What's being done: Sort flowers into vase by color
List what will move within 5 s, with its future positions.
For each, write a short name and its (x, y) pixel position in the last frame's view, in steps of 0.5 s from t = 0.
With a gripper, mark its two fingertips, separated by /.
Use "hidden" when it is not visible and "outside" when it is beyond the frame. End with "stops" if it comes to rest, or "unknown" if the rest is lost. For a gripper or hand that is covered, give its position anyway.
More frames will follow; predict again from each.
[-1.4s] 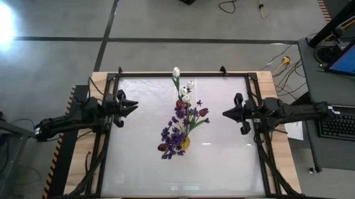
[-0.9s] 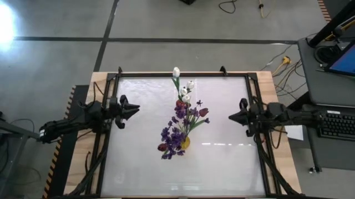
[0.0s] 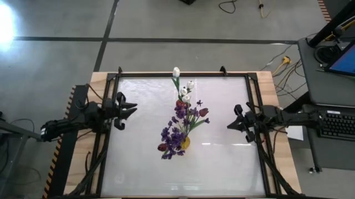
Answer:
robot's left gripper: (137, 106)/(137, 109) (136, 107)/(136, 110) (137, 107)/(137, 110) (140, 109)/(140, 112) (142, 107)/(142, 110) (142, 111)/(142, 114) stops
robot's right gripper: (227, 128)/(227, 128) (231, 126)/(231, 126) (227, 126)/(227, 126) (227, 126)/(227, 126) (223, 119)/(223, 119) stops

